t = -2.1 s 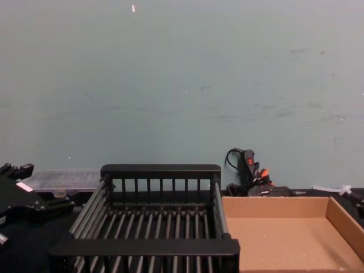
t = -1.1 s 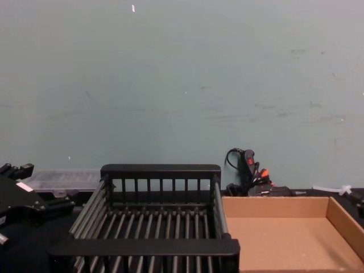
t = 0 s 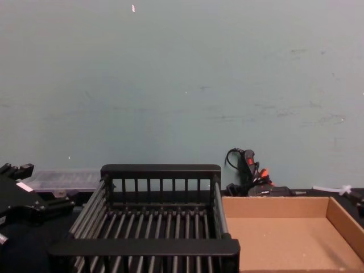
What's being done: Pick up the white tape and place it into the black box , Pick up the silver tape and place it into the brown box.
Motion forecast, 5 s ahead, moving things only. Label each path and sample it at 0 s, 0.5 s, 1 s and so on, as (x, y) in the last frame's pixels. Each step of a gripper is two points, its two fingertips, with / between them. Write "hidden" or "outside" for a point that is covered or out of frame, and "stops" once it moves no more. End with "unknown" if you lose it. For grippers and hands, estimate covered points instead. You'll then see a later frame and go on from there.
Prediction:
robot's right gripper: (353, 190)/outside (356, 185)/outside (360, 196)/outside (356, 242)/outside outside outside outside outside outside outside outside

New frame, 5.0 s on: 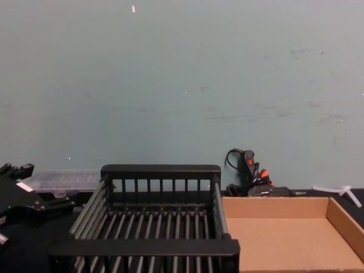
silver tape roll: hidden hidden (313, 270) (305, 229) (297, 195) (289, 193) (283, 214) (282, 226) (283, 230) (287, 235) (287, 235)
robot's right gripper: outside outside (322, 253)/(328, 250) (313, 198)/(319, 195) (307, 167)/(313, 165) (298, 173)/(303, 171) (290, 198)/(295, 196) (290, 208)/(295, 206) (288, 209)/(296, 207) (278, 212)/(303, 203) (272, 211)/(310, 198)

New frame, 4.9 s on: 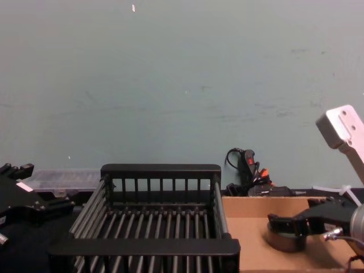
robot's right gripper: (272, 214)/(309, 201) (275, 190)/(313, 178) (284, 182)/(324, 168) (279, 238)/(318, 216) outside/(292, 261) outside outside outside outside outside outside

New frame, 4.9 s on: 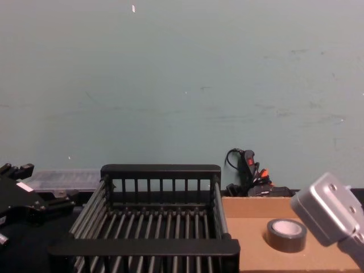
white tape roll: hidden hidden hidden hidden (200, 272) (198, 252) (194, 217) (189, 183) (168, 178) (159, 191) (163, 212)
robot's right gripper: outside outside outside outside outside (218, 246)/(222, 241) (217, 192)/(222, 189) (207, 154)/(212, 152) (185, 154)/(189, 152) (175, 169)/(179, 167) (176, 181)/(180, 179)

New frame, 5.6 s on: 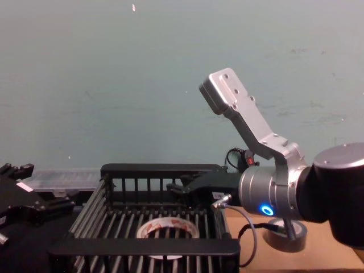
robot's right gripper: (171, 183)/(182, 178) (162, 188)/(189, 173) (158, 190)/(193, 171) (173, 154)/(209, 139) (231, 121)/(269, 110) (298, 140)/(338, 131) (328, 172)/outside (331, 190)/outside stops

